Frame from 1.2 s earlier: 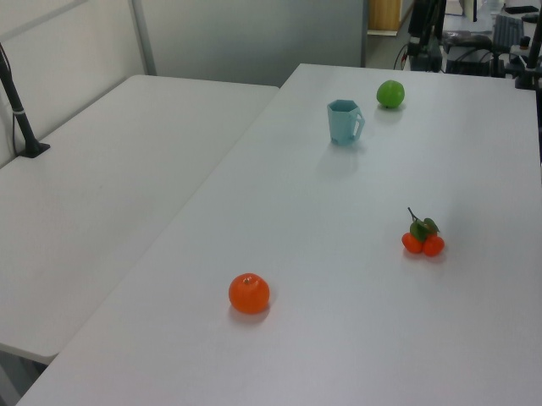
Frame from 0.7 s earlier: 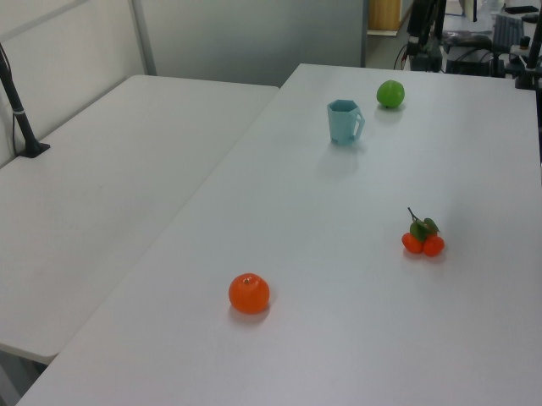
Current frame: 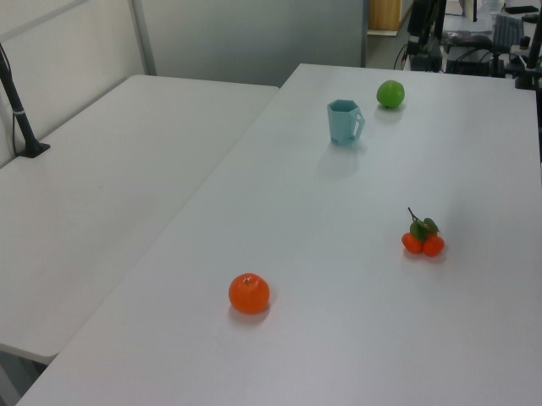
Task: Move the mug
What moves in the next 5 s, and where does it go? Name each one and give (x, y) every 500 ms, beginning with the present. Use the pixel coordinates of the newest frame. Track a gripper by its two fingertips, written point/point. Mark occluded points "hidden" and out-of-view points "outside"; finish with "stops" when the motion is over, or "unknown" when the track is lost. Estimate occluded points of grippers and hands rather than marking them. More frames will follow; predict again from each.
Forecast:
light blue mug: (345, 122) (345, 122) (345, 122) (345, 122) (345, 122) (345, 122) (345, 122) (344, 121) (340, 119) (337, 109) (337, 85)
gripper: (421, 44)/(411, 54) (419, 41)/(409, 50) (408, 51)/(395, 58) (391, 76)/(375, 83) (378, 102)/(361, 109) (372, 117)/(357, 125) (367, 125)/(355, 132) (364, 131)/(357, 136) (360, 131)/(355, 135) (357, 123)/(352, 127) (355, 97)/(350, 100)

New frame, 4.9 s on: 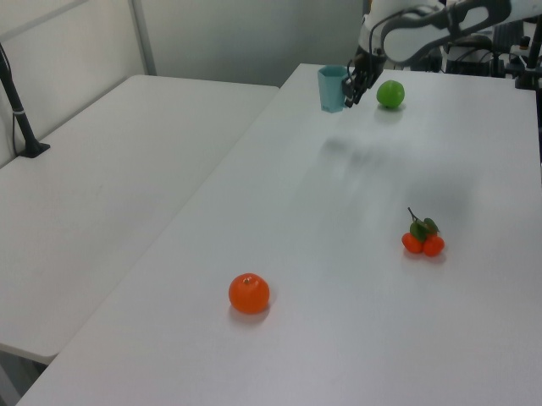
light blue mug: (335, 88) (348, 70) (385, 93) (414, 127) (423, 156) (421, 172) stops
gripper: (354, 102)/(349, 105) (371, 81)/(366, 84) (411, 96)/(408, 100) (449, 128)/(448, 132) (452, 158)/(451, 163) (449, 174)/(448, 179) (443, 178)/(443, 182) (449, 180)/(446, 192) (456, 157)/(453, 175) (447, 101)/(444, 117) (437, 51)/(426, 63)

